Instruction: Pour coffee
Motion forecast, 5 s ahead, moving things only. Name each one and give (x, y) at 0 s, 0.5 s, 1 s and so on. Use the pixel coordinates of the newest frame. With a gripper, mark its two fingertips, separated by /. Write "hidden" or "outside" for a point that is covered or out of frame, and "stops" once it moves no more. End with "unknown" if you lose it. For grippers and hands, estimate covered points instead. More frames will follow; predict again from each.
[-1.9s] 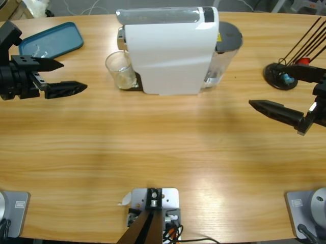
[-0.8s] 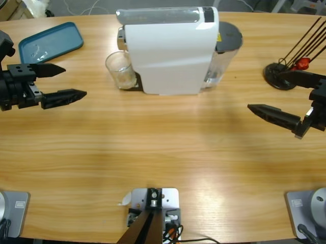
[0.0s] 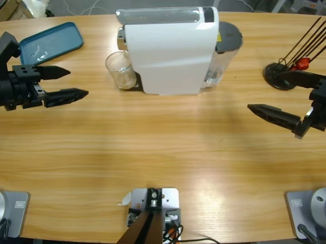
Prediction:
robot's left gripper: (57, 72)/(73, 93) (56, 69)/(73, 91) (56, 69)/(73, 91) (56, 68)/(73, 90) (56, 66)/(73, 89) (57, 66)/(74, 88) (58, 67)/(75, 90) (58, 69)/(75, 92) (59, 66)/(77, 90) (63, 68)/(81, 92) (80, 57)/(99, 79)

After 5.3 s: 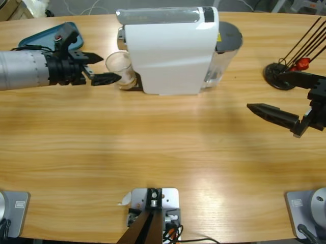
clear glass cup: (121, 71) (121, 71) (121, 70) (115, 68) (90, 57) (62, 31) (44, 26) (39, 35) (39, 40) stops
robot's left gripper: (95, 58)/(112, 77) (111, 54)/(126, 71) (117, 63)/(124, 71) (116, 64)/(122, 71) (84, 48)/(90, 54) (50, 22)/(57, 25) (30, 21)/(38, 22) (27, 34)/(40, 34) (23, 35)/(45, 35) outside/(1, 1) (54, 69)/(73, 91)
robot's right gripper: (263, 108)/(291, 80) (260, 109)/(287, 81) (257, 111)/(285, 82) (257, 111)/(284, 83) (257, 111)/(284, 82) (258, 110)/(285, 82) (258, 109)/(285, 80) stops

